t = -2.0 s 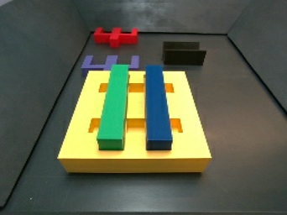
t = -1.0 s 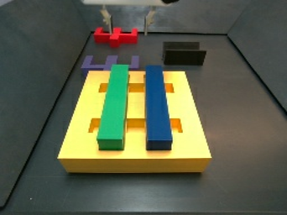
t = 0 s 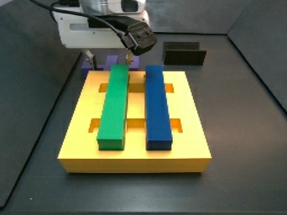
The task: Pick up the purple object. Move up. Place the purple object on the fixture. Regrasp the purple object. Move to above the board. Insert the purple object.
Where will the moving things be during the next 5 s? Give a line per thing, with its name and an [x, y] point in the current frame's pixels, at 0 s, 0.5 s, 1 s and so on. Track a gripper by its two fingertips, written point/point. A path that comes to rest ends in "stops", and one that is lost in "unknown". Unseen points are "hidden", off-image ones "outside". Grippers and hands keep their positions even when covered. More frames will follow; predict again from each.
purple three-pronged block: [110, 67] [110, 67] [107, 67] [106, 67] [105, 67] [105, 65] [104, 60] [108, 47] [124, 33] [140, 19] [151, 16]
robot gripper: [96, 71]/[128, 72] [93, 75]/[125, 75] [96, 75]/[115, 75] [97, 75]/[111, 75] [97, 74]/[110, 74] [97, 73]/[110, 73] [95, 68]/[109, 68] [99, 54]/[114, 55] [115, 36]/[131, 37] [131, 18]/[149, 20] [143, 12]/[161, 14]

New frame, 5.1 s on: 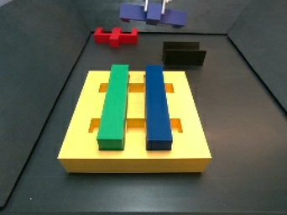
purple three-pronged block: [153, 16] [165, 22] [172, 31] [179, 40] [185, 45] stops
robot gripper: [145, 12]/[163, 14] [157, 20]/[174, 22] [165, 29]/[181, 30] [174, 38]/[188, 38] [173, 41]/[202, 41] [175, 36]/[207, 36] [177, 32]/[208, 33] [178, 32]/[208, 32] [177, 32]/[208, 33] [175, 34]/[205, 35] [175, 37]/[205, 38]

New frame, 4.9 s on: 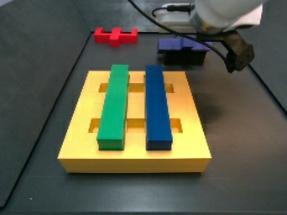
purple three-pronged block: [185, 45] [185, 45] [185, 45] [185, 45] [186, 45] [185, 44] [184, 43] [189, 15] hidden hidden hidden
robot gripper: [175, 37]/[204, 38] [174, 39]/[204, 40] [172, 41]/[202, 42] [173, 41]/[199, 42] [178, 41]/[194, 41] [178, 40]/[192, 41] [177, 39]/[190, 39] [183, 11]/[198, 12] outside outside outside

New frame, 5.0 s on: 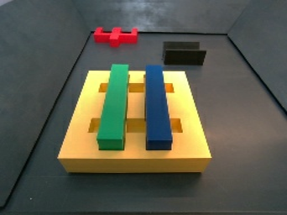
purple three-pronged block: hidden [140, 0] [138, 0] [135, 38] [133, 68] [132, 78] [132, 84] [134, 87] [135, 87] [133, 93] [132, 99]
robot gripper: outside outside outside [118, 43]/[151, 44] [118, 59]/[149, 60] [118, 69]/[148, 70] [117, 77]/[146, 77] [119, 79]/[148, 79] [120, 80]/[149, 80] [119, 87]/[147, 86] [117, 93]/[145, 93]

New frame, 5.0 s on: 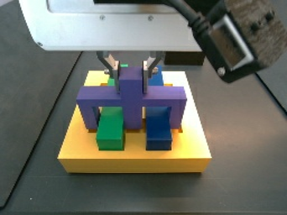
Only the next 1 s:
purple three-pronged block: [132, 99] [132, 103] [136, 108]
robot gripper: [117, 93]/[145, 93] [118, 97]/[146, 97] [123, 102]/[150, 102]

